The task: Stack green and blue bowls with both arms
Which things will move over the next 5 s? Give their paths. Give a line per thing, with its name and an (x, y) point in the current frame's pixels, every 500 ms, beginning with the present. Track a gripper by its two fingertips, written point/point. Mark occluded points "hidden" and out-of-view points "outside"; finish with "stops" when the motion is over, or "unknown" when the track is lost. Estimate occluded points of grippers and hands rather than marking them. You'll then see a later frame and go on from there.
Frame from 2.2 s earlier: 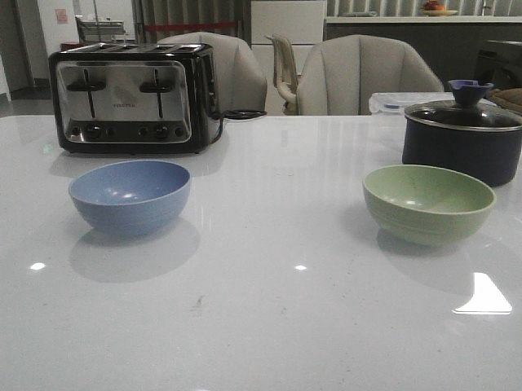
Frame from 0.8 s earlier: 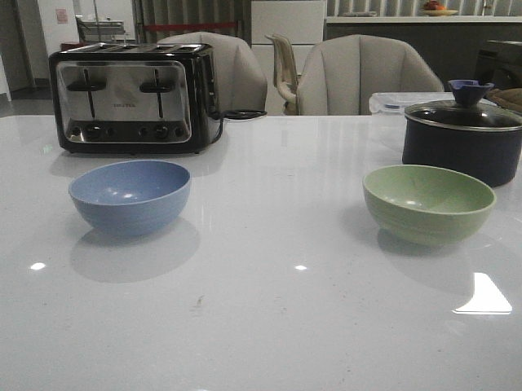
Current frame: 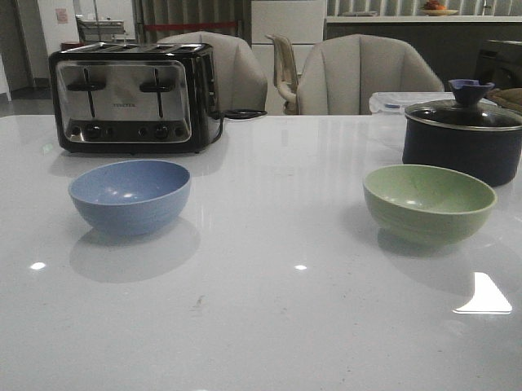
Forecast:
green bowl: (429, 204) (429, 204) (429, 204) (430, 204) (409, 174) (328, 166) (263, 209) (263, 217) stops
robot's left gripper: outside outside outside outside outside outside outside outside outside (52, 152)/(94, 165) (89, 174)/(124, 189)
robot's right gripper: outside outside (515, 170)/outside (465, 210)/(513, 213) (470, 205)/(488, 206) (336, 145)/(351, 144) (294, 215)/(318, 211) (300, 120)/(340, 118) (423, 83)/(474, 79) (457, 85)/(509, 79) (457, 85)/(509, 79)

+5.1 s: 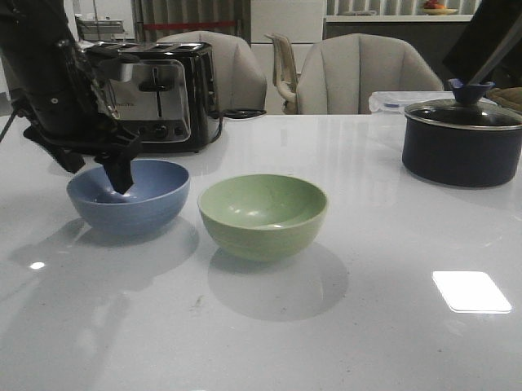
blue bowl: (130, 197) (131, 196) (123, 162) (153, 105) (243, 122) (264, 180) (263, 198) stops
robot's left gripper: (88, 176)/(123, 191) (89, 195)/(103, 200) (79, 168)/(89, 171) (94, 77)/(105, 77) (205, 124)/(215, 124) (216, 175)/(233, 175) (189, 129)/(227, 132) outside outside outside outside
robot's right gripper: (457, 85)/(509, 79) (457, 85)/(509, 79) (457, 85)/(509, 79) (457, 85)/(509, 79) (457, 85)/(509, 79) (457, 85)/(509, 79) (457, 85)/(509, 79) (457, 85)/(509, 79) outside outside outside

